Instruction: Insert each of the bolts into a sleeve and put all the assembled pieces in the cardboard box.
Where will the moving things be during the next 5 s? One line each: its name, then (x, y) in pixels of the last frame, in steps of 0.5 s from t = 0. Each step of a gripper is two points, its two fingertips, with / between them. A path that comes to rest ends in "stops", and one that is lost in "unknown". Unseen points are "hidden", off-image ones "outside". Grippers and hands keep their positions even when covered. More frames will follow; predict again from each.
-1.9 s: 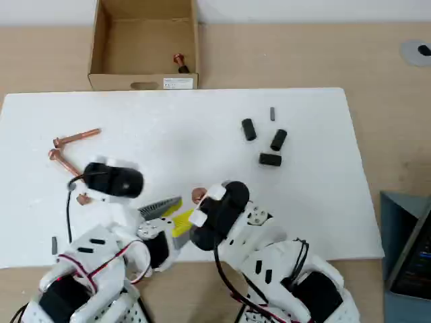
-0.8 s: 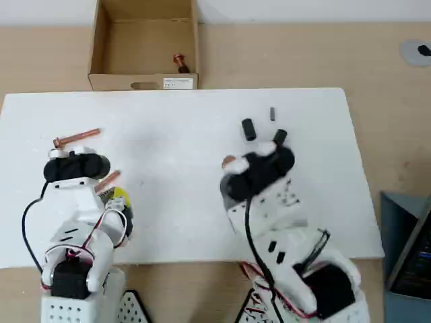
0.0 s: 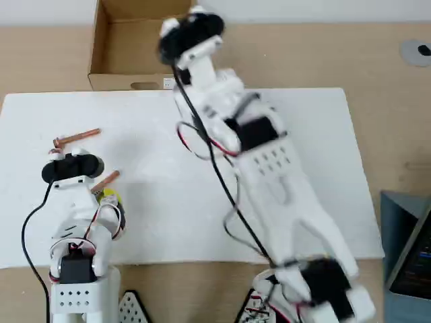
black sleeve: (185, 77) (164, 51) hidden hidden hidden hidden hidden hidden hidden hidden hidden
right gripper: (180, 80)/(191, 75) (159, 56)/(169, 49) (154, 62)/(165, 54) (155, 69)/(170, 58) (158, 66)/(175, 54) (172, 72)/(189, 60) (196, 79)/(213, 69) (222, 86)/(240, 78) (236, 113)/(256, 107) (240, 129)/(259, 124) (243, 133)/(256, 129)

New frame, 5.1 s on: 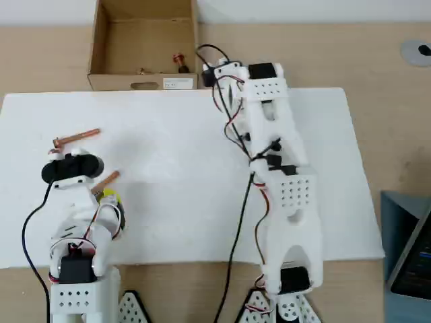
black sleeve: (249, 131) (247, 121) (255, 112) hidden hidden hidden (311, 176) (316, 180) stops
left gripper: (104, 189)/(108, 188) (104, 189)/(108, 188) (104, 189)/(108, 188) (95, 185)/(99, 185) (82, 175)/(89, 172) (68, 162)/(79, 158) (55, 157)/(70, 148) (48, 160)/(64, 147) (50, 166)/(64, 152) (53, 170)/(66, 157) (58, 167)/(67, 158)
right gripper: (243, 133)/(255, 129) (241, 122)/(253, 119) (249, 113)/(262, 111) (298, 119)/(311, 120) (308, 140)/(322, 141) (306, 164)/(320, 165) (304, 178)/(318, 179) (309, 180)/(323, 183) stops

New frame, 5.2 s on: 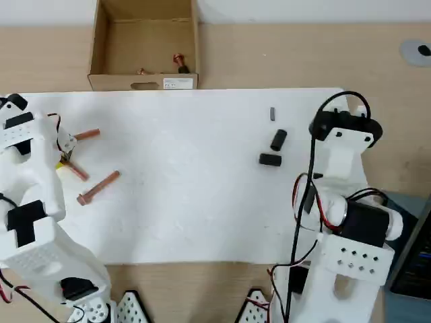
copper bolt: (70, 165) (80, 164) (92, 167) (107, 170) (130, 174) (151, 175) (171, 174) (180, 176) (180, 180) (181, 187) (186, 197)
copper bolt: (98, 188) (111, 198) (135, 201) (156, 203) (161, 201) (164, 200) stops
black sleeve: (318, 180) (324, 176) (324, 179) (324, 181) hidden hidden (201, 203) stops
left gripper: (61, 165)/(67, 158) (71, 161)/(79, 155) (83, 160)/(90, 154) (96, 160)/(104, 154) (118, 165)/(129, 158) (138, 165)/(151, 159) (157, 163)/(171, 158) (166, 166)/(181, 161) (166, 170)/(181, 165) (167, 181)/(182, 176) (174, 193)/(189, 190)
right gripper: (310, 181)/(325, 184) (317, 178)/(331, 180) (317, 181)/(331, 183) (307, 185)/(321, 186) (258, 189)/(271, 185) (225, 198)/(236, 190) (203, 208)/(213, 200) (198, 212)/(207, 203) stops

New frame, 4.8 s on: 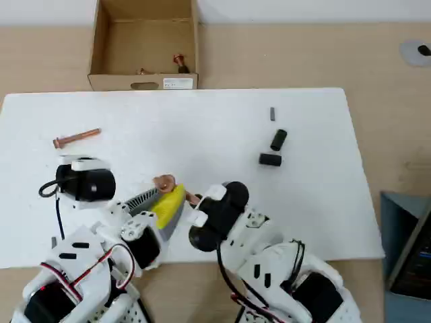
copper bolt: (181, 192) (185, 195) (193, 200) (199, 203) (205, 198) (228, 172) (210, 127) hidden hidden hidden hidden
black sleeve: (201, 204) (200, 205) (202, 206) (204, 206) (209, 201) (230, 177) (213, 135) (187, 79) (169, 43) hidden hidden
left gripper: (168, 188)/(182, 184) (173, 192)/(188, 189) (178, 195)/(195, 197) (178, 197)/(197, 203) (149, 191)/(171, 196) (108, 179)/(112, 180) (103, 185)/(107, 185) stops
right gripper: (200, 211)/(209, 201) (199, 212)/(207, 201) (200, 212)/(209, 201) (201, 212)/(209, 202) (206, 207)/(216, 197) (226, 183)/(238, 176) (208, 141)/(221, 135) (182, 84)/(195, 79) (165, 47)/(176, 42) (160, 48)/(173, 40) (162, 59)/(177, 50)

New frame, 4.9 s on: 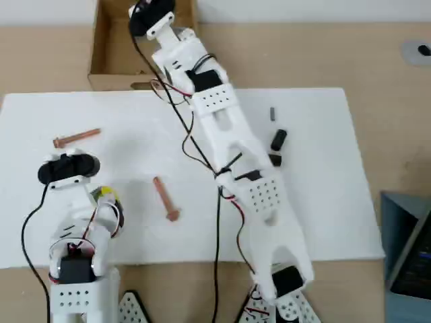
right gripper: (159, 57)/(174, 48) (176, 68)/(192, 59) (193, 79)/(210, 70) (213, 94)/(231, 85) (244, 125)/(259, 114) (263, 153)/(273, 137) (267, 165)/(273, 147) (268, 169)/(273, 150) (268, 167)/(272, 151) (268, 167)/(271, 153) (268, 168)/(271, 155)

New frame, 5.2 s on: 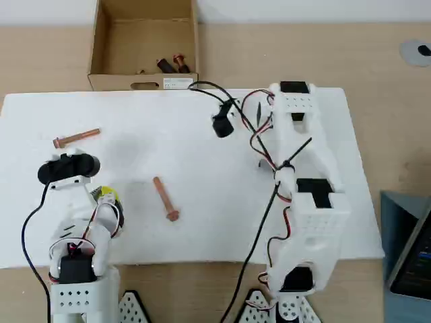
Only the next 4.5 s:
black sleeve: (269, 161) hidden hidden (304, 173) (321, 181) (337, 189) (340, 188) (338, 184) (333, 182) (327, 181)
left gripper: (101, 187)/(105, 186) (101, 187)/(105, 186) (100, 187)/(104, 186) (93, 181)/(98, 180) (75, 160)/(84, 153) (56, 139)/(69, 126) (59, 137)/(67, 122) (67, 141)/(69, 123) (70, 147)/(71, 128) (70, 154)/(71, 135)
right gripper: (267, 168)/(271, 155) (271, 157)/(277, 146) (283, 163)/(294, 155) (298, 176)/(312, 173) (314, 183)/(328, 182) (330, 189)/(345, 192) (332, 187)/(347, 191) (331, 183)/(345, 187) (325, 181)/(340, 184) (319, 181)/(334, 183)

